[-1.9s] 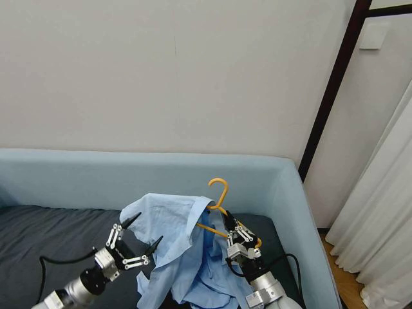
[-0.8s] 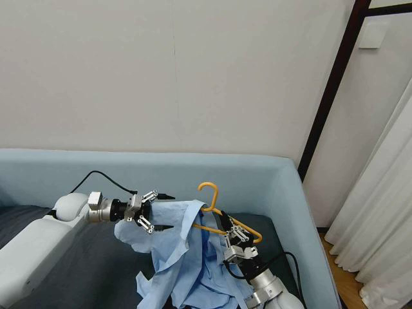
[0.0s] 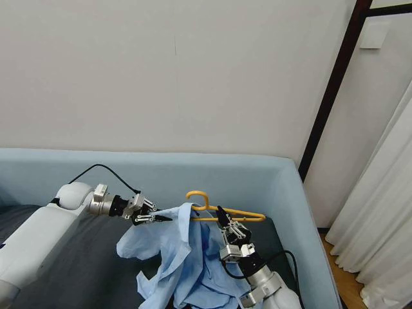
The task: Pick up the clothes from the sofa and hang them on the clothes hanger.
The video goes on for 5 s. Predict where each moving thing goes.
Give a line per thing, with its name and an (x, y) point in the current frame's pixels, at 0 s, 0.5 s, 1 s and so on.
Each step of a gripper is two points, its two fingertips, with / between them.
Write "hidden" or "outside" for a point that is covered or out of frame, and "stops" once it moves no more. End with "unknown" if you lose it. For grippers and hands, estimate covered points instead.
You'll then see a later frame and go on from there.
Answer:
light blue shirt: (185, 261) (185, 260) (181, 257) (180, 259) (185, 255) (192, 251) (198, 247) (201, 246) (204, 246) (206, 243) (207, 236)
orange clothes hanger: (205, 210) (204, 205) (198, 200) (195, 201) (194, 200) (193, 199) (193, 198) (195, 199) (198, 199) (199, 196) (198, 189)
robot's left gripper: (170, 217)/(170, 218) (171, 213)/(171, 214) (167, 210)/(167, 211) (162, 212)/(162, 213) (160, 210)/(160, 211) (160, 210)/(160, 211) (161, 208)/(161, 209) (155, 204)/(155, 205) (164, 207)/(164, 208) (166, 204)/(166, 204) (162, 198)/(162, 198)
robot's right gripper: (219, 210)/(219, 210) (220, 213)/(214, 217) (233, 237)/(214, 247) (228, 246)/(212, 250) (222, 249)/(218, 250) (240, 224)/(240, 224) (261, 195)/(261, 195) (239, 183)/(239, 183) (209, 213)/(209, 213) (198, 246)/(198, 246) (220, 235)/(214, 240)

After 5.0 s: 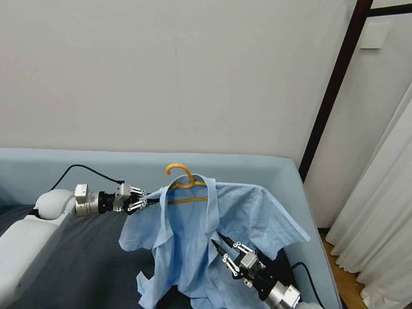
light blue shirt: (207, 236) (191, 222) (190, 220) (195, 240) (197, 244) (200, 247) (206, 241) (217, 220) (227, 200) (237, 191) (242, 191)
orange clothes hanger: (198, 189) (181, 166) (187, 168) (200, 194) (201, 201) (203, 208) (209, 199) (221, 167) (233, 135) (239, 123) (242, 123)
robot's left gripper: (162, 198)/(162, 198) (141, 173)/(141, 174) (150, 180)/(150, 181) (169, 201)/(169, 202) (176, 205)/(175, 206) (178, 208)/(177, 208) (176, 189)/(175, 195) (166, 155)/(172, 177) (158, 150)/(176, 169) (174, 169)/(196, 183) (198, 165)/(219, 176)
robot's right gripper: (220, 235)/(214, 240) (242, 188)/(224, 212) (265, 171)/(243, 194) (254, 205)/(243, 231) (249, 218)/(244, 235) (246, 230)/(245, 233) (246, 223)/(245, 225) (264, 189)/(263, 191) (277, 163)/(276, 164) (285, 143)/(283, 145) (282, 147)/(281, 148)

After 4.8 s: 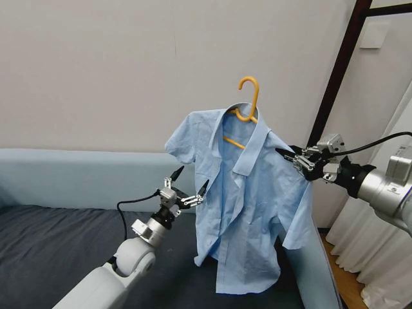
light blue shirt: (242, 191) (243, 191) (244, 191) (246, 189) (249, 187) (249, 189) (248, 187) (248, 180) (247, 174) (244, 181) (268, 181)
orange clothes hanger: (241, 124) (244, 123) (247, 123) (249, 121) (251, 119) (250, 122) (251, 119) (251, 115) (248, 108) (248, 111) (271, 107)
robot's left gripper: (184, 168)/(207, 181) (219, 160)/(234, 166) (232, 157)/(233, 157) (235, 156)/(235, 156) (215, 160)/(225, 165) (231, 163)/(250, 179) (244, 166)/(252, 172) (238, 148)/(238, 148) (232, 134)/(232, 134) (223, 137)/(225, 139) (199, 156)/(213, 167)
robot's right gripper: (281, 147)/(280, 149) (285, 146)/(283, 147) (285, 146)/(284, 147) (287, 145)/(285, 146) (290, 141)/(288, 142) (288, 145)/(286, 146) (289, 142)/(288, 143) (290, 141)/(288, 142) (289, 131)/(288, 132) (287, 138)/(285, 139) (308, 133)/(305, 134)

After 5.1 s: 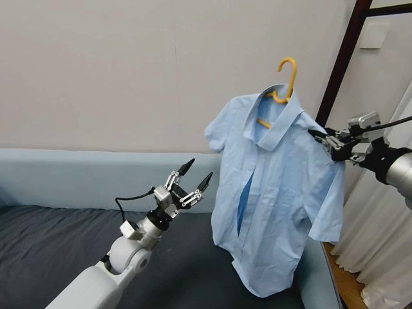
light blue shirt: (274, 181) (299, 172) (324, 163) (338, 156) (337, 153) (336, 149) (338, 139) (342, 123) stops
orange clothes hanger: (276, 106) (317, 93) (357, 80) (380, 70) (379, 65) (377, 59) (376, 50) (375, 37) (379, 35) (377, 36) (375, 38)
robot's left gripper: (193, 161)/(210, 173) (167, 169)/(193, 187) (155, 172)/(182, 189) (156, 170)/(182, 187) (162, 167)/(186, 183) (167, 163)/(190, 178) (165, 164)/(188, 178) (162, 162)/(184, 175) (160, 161)/(183, 174) (158, 159)/(181, 173) (157, 159)/(180, 174)
robot's right gripper: (314, 130)/(312, 131) (376, 93)/(372, 94) (402, 98)/(398, 98) (408, 108)/(404, 109) outside (394, 96)/(391, 97) (382, 73)/(379, 74) (380, 58)/(377, 59) (385, 58)/(382, 59) (384, 59)/(381, 60) (379, 59)/(376, 60)

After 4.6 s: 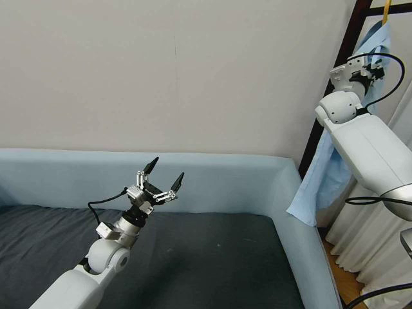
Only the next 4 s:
orange clothes hanger: (376, 37) (374, 38) (373, 39) (371, 40) (370, 41) (372, 41) (369, 41) stops
robot's left gripper: (158, 159)/(181, 173) (156, 159)/(180, 173) (155, 158)/(179, 173) (154, 158)/(178, 172) (140, 163)/(165, 170) (112, 198)/(140, 194) (124, 229)/(155, 226) (125, 255)/(156, 250) (125, 254)/(156, 249)
robot's right gripper: (382, 59)/(379, 60) (381, 57)/(378, 58) (379, 59)/(376, 60) (375, 59)/(368, 60) (358, 75)/(333, 78) (312, 153)/(284, 156) (328, 210)/(294, 208) (331, 252)/(297, 247) (330, 251)/(296, 246)

